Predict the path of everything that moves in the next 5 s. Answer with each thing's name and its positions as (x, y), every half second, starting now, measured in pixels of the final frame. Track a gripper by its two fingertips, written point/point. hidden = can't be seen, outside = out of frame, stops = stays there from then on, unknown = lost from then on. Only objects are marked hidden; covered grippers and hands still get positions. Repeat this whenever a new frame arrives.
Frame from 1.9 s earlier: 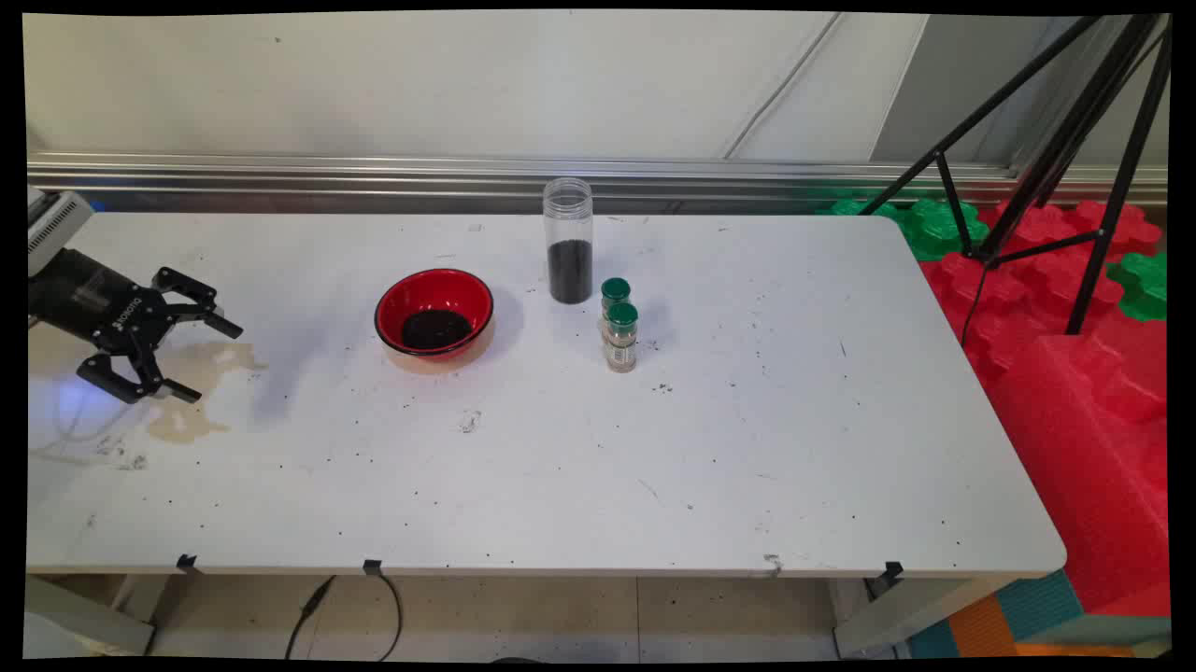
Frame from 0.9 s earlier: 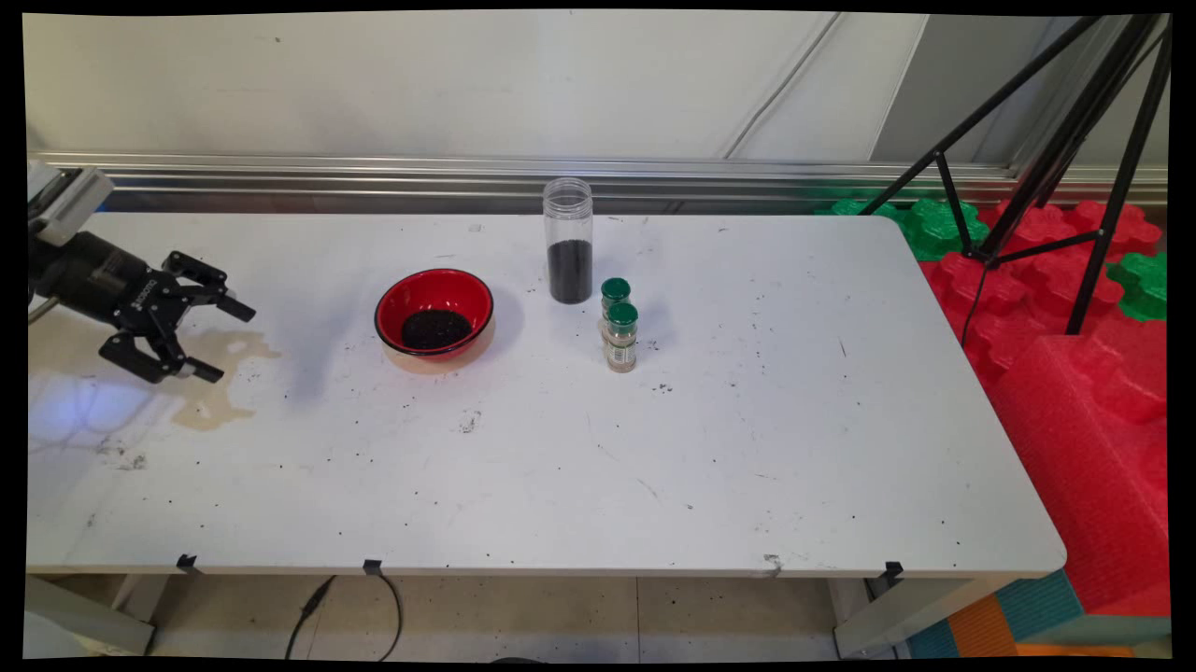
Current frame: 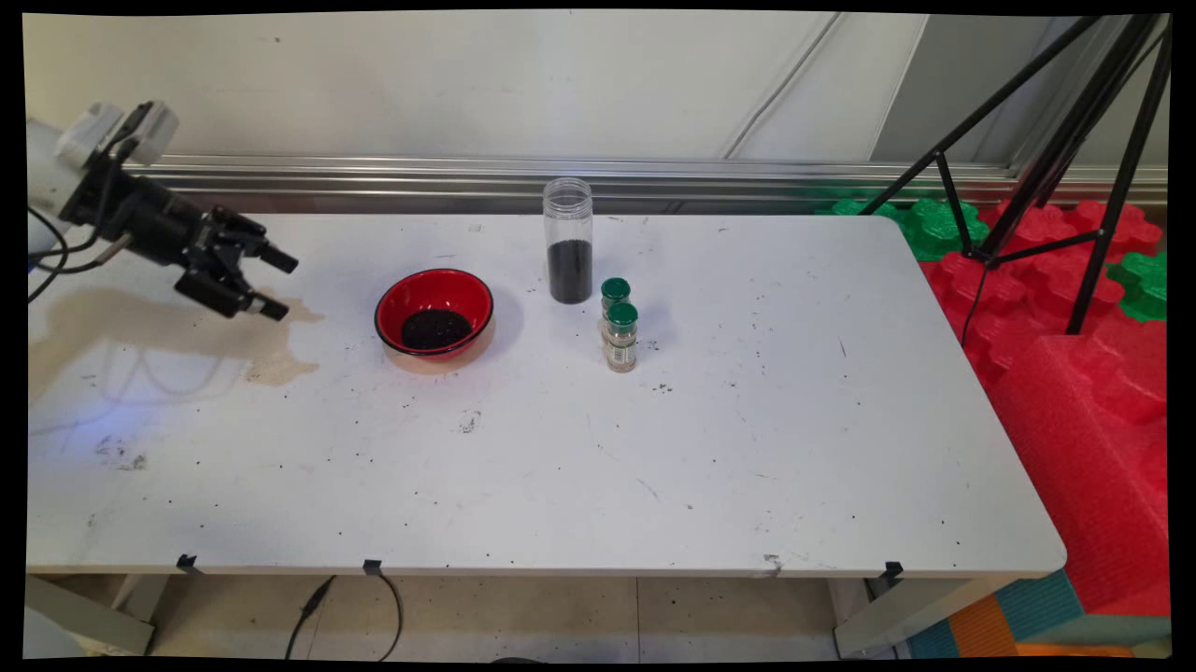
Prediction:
clear bottle with black granules: (568, 241) (568, 241) (568, 241) (568, 241) (568, 241) (568, 241) (568, 241) (568, 241) (570, 239) (566, 232) (554, 208)
black two-finger gripper: (295, 267)/(286, 314) (343, 234)/(346, 273) (394, 209)/(400, 246) (441, 196)/(444, 237) (493, 194)/(491, 239) (526, 196)/(525, 243) (558, 198)/(558, 248) (575, 201)/(575, 252) (581, 207)/(585, 245) (578, 198)/(583, 232) (564, 174)/(570, 208)

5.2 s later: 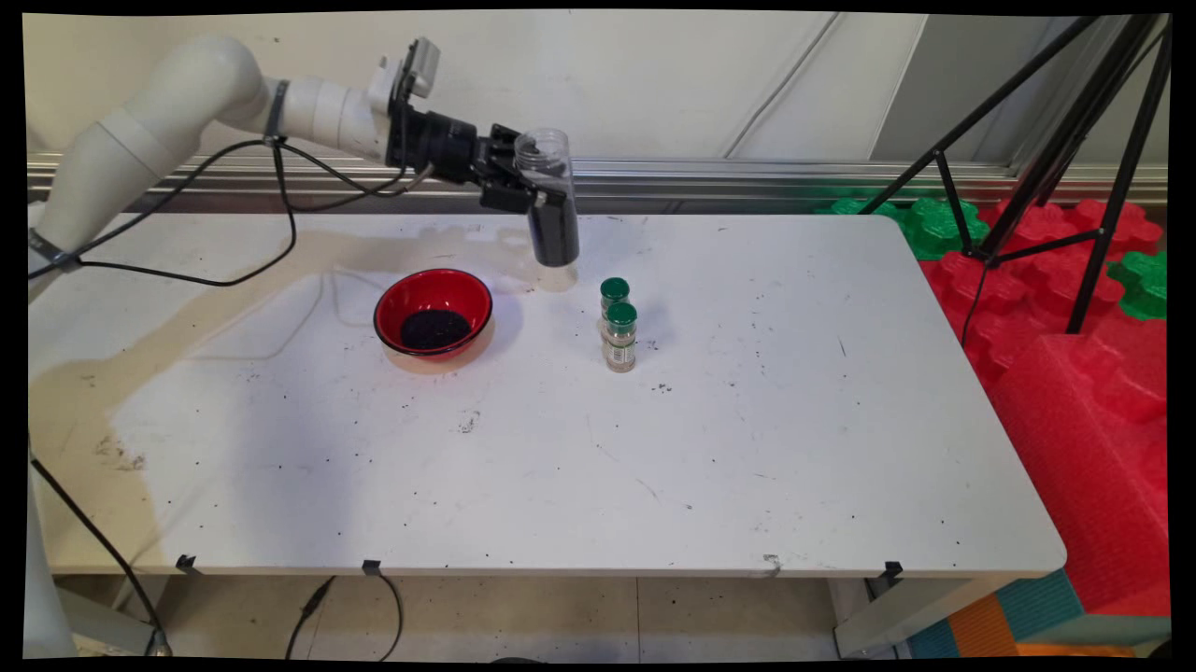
clear bottle with black granules: (549, 198) (521, 182) (492, 167) (466, 164) (455, 170) (449, 177) (445, 182) (442, 188) (440, 193) stops
black two-finger gripper: (559, 164)/(564, 198) (530, 152)/(536, 185) (501, 140)/(508, 172) (475, 139)/(484, 172) (463, 143)/(469, 182) (462, 149)/(463, 191) (462, 157)/(459, 201) (460, 165)/(456, 209) (459, 173)/(454, 215) (458, 179)/(453, 218) (460, 184)/(453, 216)

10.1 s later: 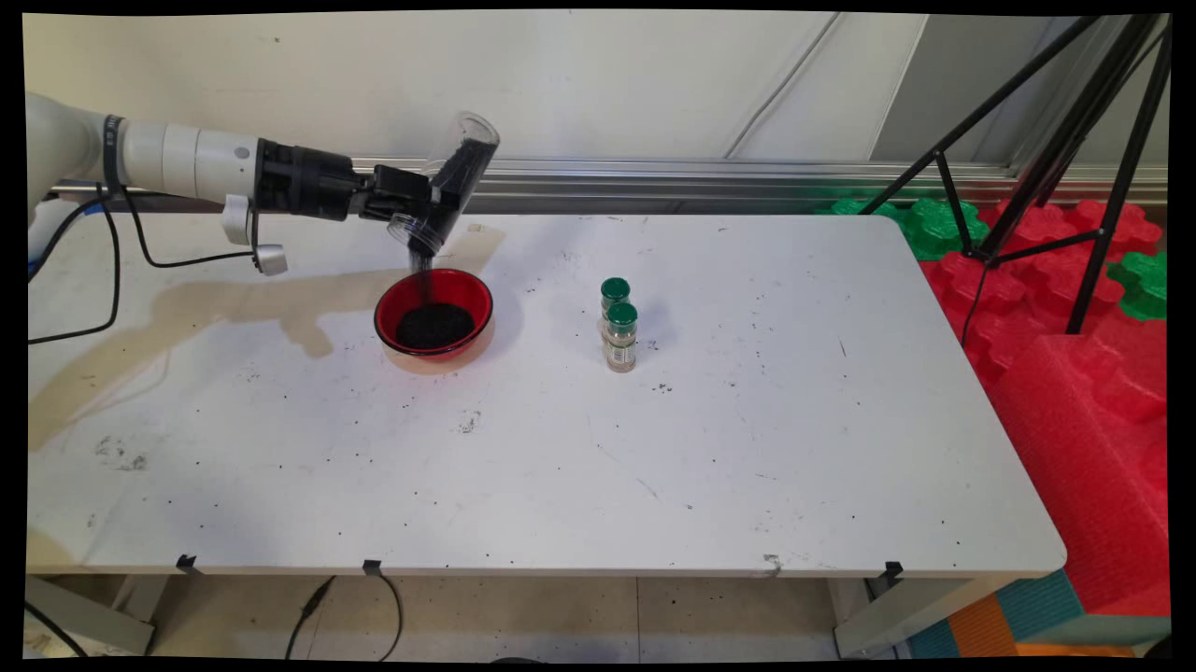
clear bottle with black granules: (447, 183) (444, 185) (440, 187) (434, 187) (428, 185) (427, 183) (430, 179) (440, 170) (465, 157) (499, 153) (539, 161)
black two-finger gripper: (450, 187)/(445, 202) (450, 184)/(444, 202) (450, 180)/(443, 202) (450, 176)/(441, 207) (448, 166)/(440, 207) (447, 158)/(442, 205) (445, 152)/(446, 198) (449, 141)/(455, 180) (474, 126)/(479, 156) (510, 121)/(517, 146) (551, 130)/(559, 152)

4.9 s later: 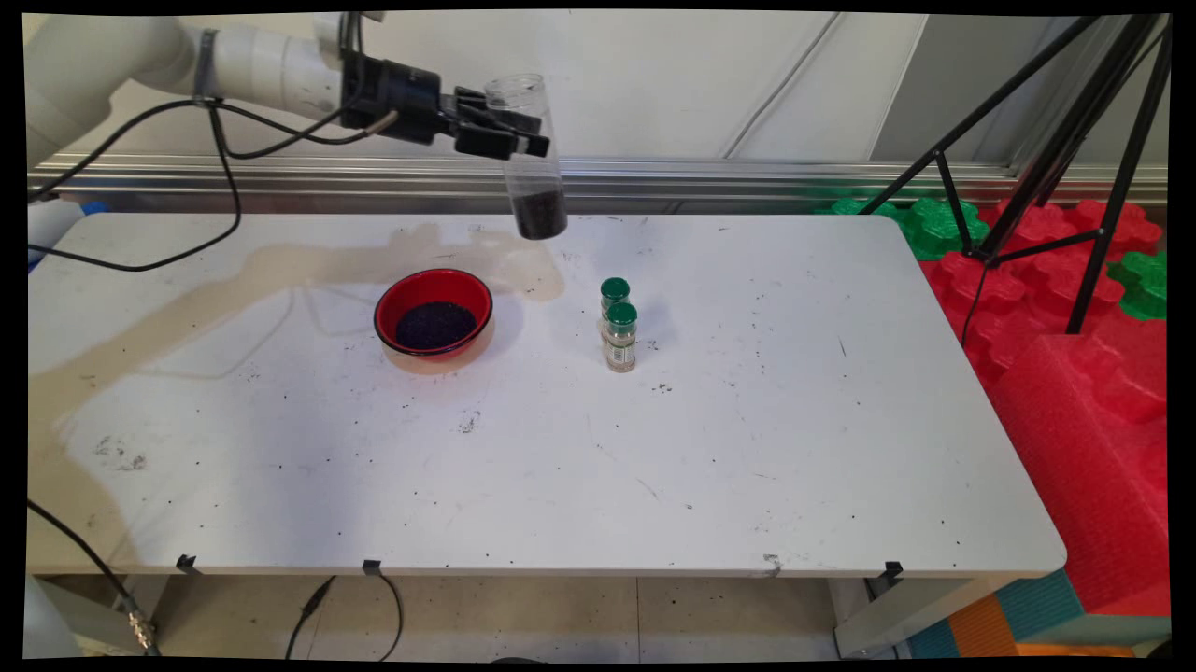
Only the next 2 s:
clear bottle with black granules: (529, 157) (564, 176) (585, 198) (591, 215) (594, 222)
black two-finger gripper: (540, 125)/(548, 147) (576, 146)/(586, 167) (597, 170)/(606, 192) (604, 187)/(613, 210) (607, 194)/(617, 218)

